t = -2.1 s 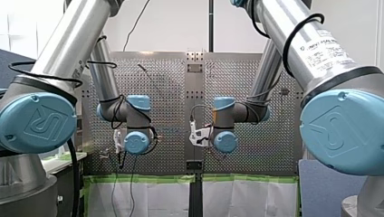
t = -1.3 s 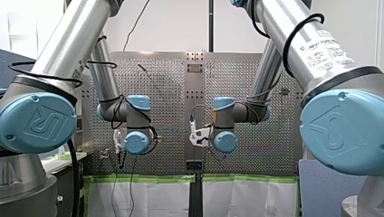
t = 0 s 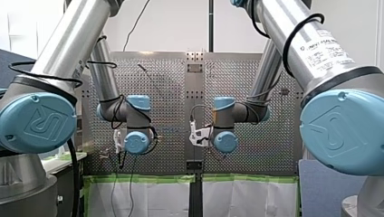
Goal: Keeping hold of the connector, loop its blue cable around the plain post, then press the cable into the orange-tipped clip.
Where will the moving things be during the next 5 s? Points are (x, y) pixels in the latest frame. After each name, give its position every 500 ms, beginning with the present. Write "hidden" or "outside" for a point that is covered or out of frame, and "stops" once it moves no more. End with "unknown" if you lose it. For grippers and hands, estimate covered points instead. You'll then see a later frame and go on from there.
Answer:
blue cable with connector: (137, 163) (137, 163) (137, 163) (137, 163) (135, 164) (133, 165) (131, 166) (131, 162) (132, 157) (133, 151) (131, 141)
robot's left gripper: (151, 132) (151, 132) (151, 132) (151, 132) (150, 134) (147, 141) (145, 138) (145, 135) (147, 132) (145, 114) (147, 89)
robot's right gripper: (210, 130) (210, 130) (210, 130) (210, 130) (210, 131) (212, 146) (212, 146) (212, 146) (210, 140) (203, 112) (196, 79)

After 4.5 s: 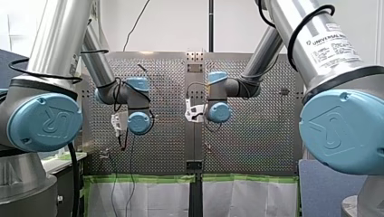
blue cable with connector: (133, 151) (131, 141) (130, 130) (126, 124) (122, 121) (118, 120) (120, 126) (125, 134) (131, 144) (138, 153) (138, 153)
robot's left gripper: (145, 114) (147, 89) (140, 66) (130, 41) (126, 45) (124, 52) (122, 62) (128, 73) (133, 82) (131, 84) (134, 91)
robot's right gripper: (203, 112) (196, 79) (193, 68) (192, 63) (189, 58) (188, 58) (186, 60) (187, 73) (188, 97) (190, 110) (191, 125)

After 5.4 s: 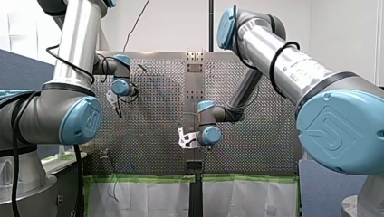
blue cable with connector: (138, 147) (139, 146) (141, 139) (144, 133) (147, 131) (149, 130) (150, 129) (150, 127) (150, 124) stops
robot's right gripper: (194, 142) (200, 160) (209, 176) (219, 201) (230, 214) (233, 206) (233, 193) (226, 169) (226, 148) (229, 136) (230, 149)

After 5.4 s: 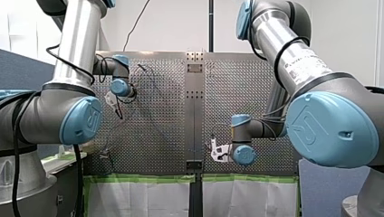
robot's left gripper: (132, 93) (127, 96) (123, 95) (119, 88) (124, 88) (127, 85) (127, 80) (128, 74) (124, 56) (128, 44) (138, 44)

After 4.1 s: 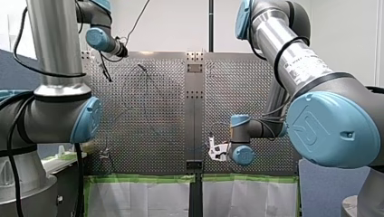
robot's left gripper: (123, 50) (130, 43) (139, 43) (144, 51) (139, 60) (136, 61) (129, 61) (131, 60) (142, 63) (154, 71) (157, 76)

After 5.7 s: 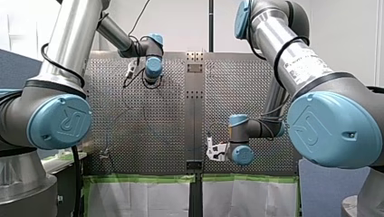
robot's left gripper: (151, 81) (150, 81) (148, 81) (148, 92) (144, 94) (142, 98) (143, 100) (146, 109) (148, 118) (151, 128) (158, 138)

